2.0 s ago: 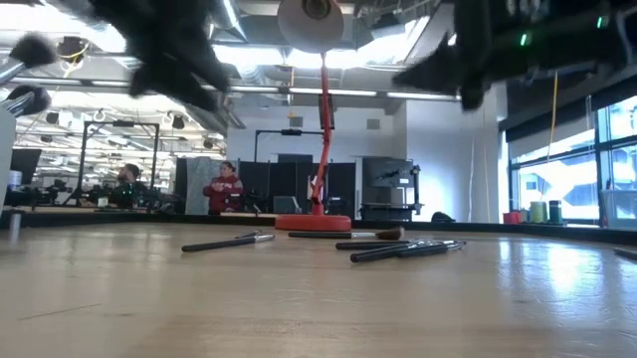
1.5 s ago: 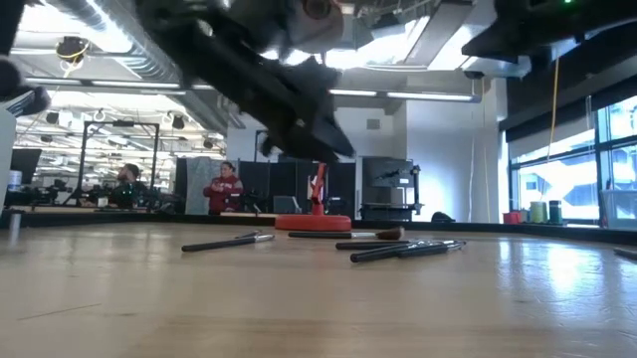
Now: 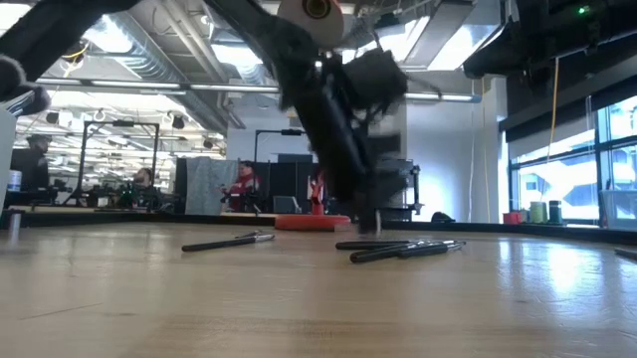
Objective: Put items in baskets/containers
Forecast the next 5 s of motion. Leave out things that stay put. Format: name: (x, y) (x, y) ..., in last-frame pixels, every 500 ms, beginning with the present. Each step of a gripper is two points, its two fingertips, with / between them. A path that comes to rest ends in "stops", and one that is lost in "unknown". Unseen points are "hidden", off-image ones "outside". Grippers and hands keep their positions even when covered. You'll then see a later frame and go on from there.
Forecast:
fan makeup brush: (335, 225) (249, 96) (119, 52) (71, 56) (49, 73) (28, 80) (22, 92) stops
small black makeup brush: (249, 236) (249, 236) (249, 236) (249, 236) (249, 236) (249, 236) (249, 236) (249, 236) (247, 236) (233, 236) (214, 236)
robot's left gripper: (373, 221)/(374, 222) (297, 74)/(297, 74) (191, 28)/(191, 27) (141, 46)/(141, 46) (117, 58)/(118, 58) (64, 61)/(67, 56) (64, 4)/outside (188, 102)/(209, 107) (251, 191)/(268, 197) (249, 230)/(262, 236) (270, 201)/(280, 205)
robot's right gripper: (466, 65)/(467, 67) (465, 63)/(466, 64) (464, 53)/(464, 55) (464, 54)/(464, 56) (464, 53)/(464, 55) (464, 53)/(464, 55) (463, 51)/(464, 53) (462, 41)/(463, 43) (463, 48)/(465, 52) (467, 42)/(470, 51) (467, 41)/(470, 51)

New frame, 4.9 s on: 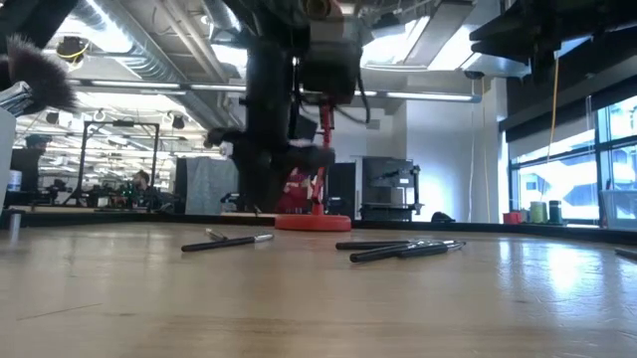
black brush with silver ferrule: (228, 244) (228, 243) (228, 243) (223, 211) (183, 123) (89, 31) (54, 49) (37, 85) (28, 91) stops
small black makeup brush: (216, 236) (205, 236) (194, 236) (187, 236) (184, 236) (185, 236) (182, 236) stops
robot's left gripper: (260, 205)/(270, 209) (284, 225)/(299, 229) (265, 235)/(274, 239) (255, 237)/(256, 237) (222, 120)/(222, 120) (177, 8)/(177, 8) (133, 44)/(133, 44) (101, 65)/(103, 65) (143, 54)/(157, 50) (184, 152)/(206, 159) (168, 198)/(205, 205)

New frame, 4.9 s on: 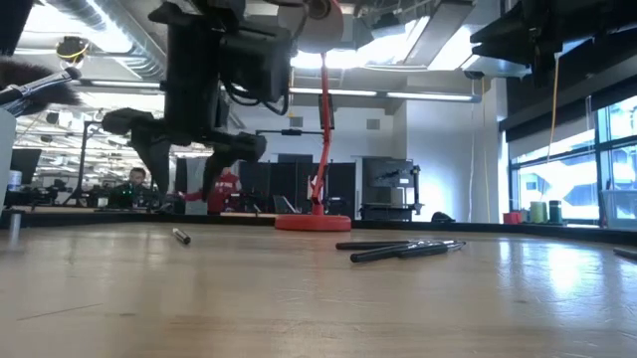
small black makeup brush: (181, 236) (177, 223) (173, 211) (156, 147) (102, 45) (49, 30) (32, 62) (15, 93) (12, 99) stops
robot's left gripper: (166, 193)/(203, 201) (150, 227)/(180, 232) (171, 236)/(177, 237) (201, 119)/(202, 119) (184, 5)/(184, 5) (148, 20)/(148, 20) (103, 32)/(104, 31) (105, 47)/(117, 40) (267, 104)/(286, 101) (409, 154)/(427, 148) (438, 204)/(452, 202)
robot's right gripper: (468, 44)/(470, 54) (467, 35)/(469, 45) (467, 34)/(469, 44) (467, 33)/(469, 43) (467, 33)/(469, 43) (467, 33)/(469, 43) (467, 33)/(469, 43) (467, 33)/(469, 43) (469, 27)/(471, 36) (490, 34)/(495, 39) (492, 33)/(497, 39)

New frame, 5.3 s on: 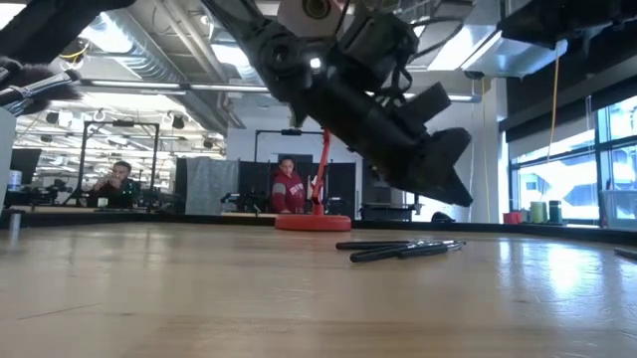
slim black makeup brush: (401, 245) (401, 245) (401, 245) (401, 245) (401, 245) (400, 243) (368, 192) (343, 151) (339, 146) (324, 138) (293, 121)
robot's left gripper: (453, 198)/(466, 201) (405, 153)/(415, 152) (286, 137)/(291, 137) (290, 149)/(294, 150) (292, 153)/(296, 155) (291, 155)/(296, 157) (316, 139)/(320, 141) (362, 138)/(367, 153) (364, 149)/(365, 153) (352, 162)/(353, 163) (322, 113)/(323, 113)
robot's right gripper: (491, 31)/(495, 37) (473, 24)/(472, 31) (454, 68)/(452, 74) (461, 169)/(455, 167) (453, 224)/(445, 221) (454, 250)/(451, 249) (421, 202)/(421, 202) (397, 143)/(397, 143) (398, 144)/(398, 144) (394, 110)/(394, 121) (385, 55)/(387, 70)

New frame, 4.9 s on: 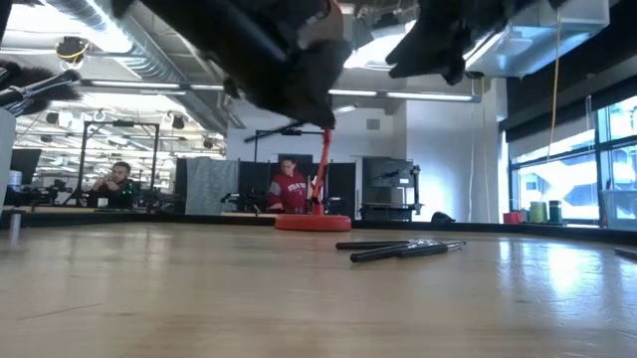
slim black makeup brush: (301, 123) (279, 103) (310, 62) (314, 55) (320, 69) (327, 82) (328, 91) (252, 48) (118, 10) hidden (12, 24)
robot's left gripper: (330, 122)/(332, 123) (300, 103)/(302, 102) (338, 52)/(340, 50) (348, 38)/(351, 35) (353, 44)/(360, 38) (350, 61)/(360, 52) (354, 51)/(355, 50) (301, 23)/(301, 22) outside outside (66, 5)/outside
robot's right gripper: (388, 64)/(392, 76) (378, 62)/(376, 81) (328, 62)/(327, 91) (294, 55)/(292, 77) (291, 116)/(291, 118) (299, 147)/(299, 149) (306, 153)/(305, 155) (308, 147)/(305, 165) (307, 148)/(305, 171) stops

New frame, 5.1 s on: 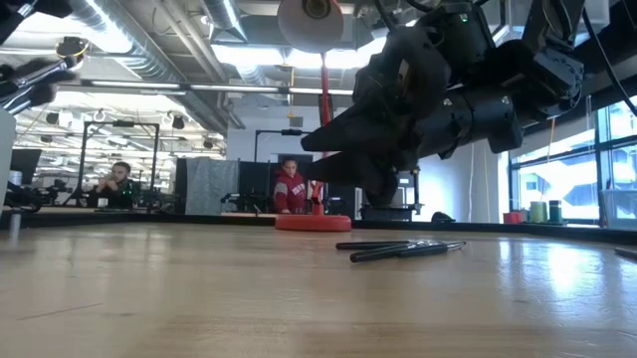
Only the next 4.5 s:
slim black makeup brush: (12, 24) (20, 42) (30, 80) stops
thin dark makeup brush: (628, 255) (628, 255) (628, 255) (628, 255) (628, 255) (628, 255) (628, 255) (628, 255) (628, 255) (475, 167)
robot's left gripper: (66, 7)/outside (58, 28)/outside (31, 56)/(24, 22) (93, 9)/outside (180, 32)/(185, 18) (238, 67)/(243, 61) (238, 69)/(243, 62) (237, 71)/(242, 62) (236, 73)/(240, 63) (245, 72)/(251, 58)
robot's right gripper: (303, 148)/(304, 172) (355, 179)/(359, 192) (396, 139)/(397, 153) (500, 212)/(487, 215) outside/(626, 237) outside/(625, 246) outside outside outside (484, 162)/(484, 162)

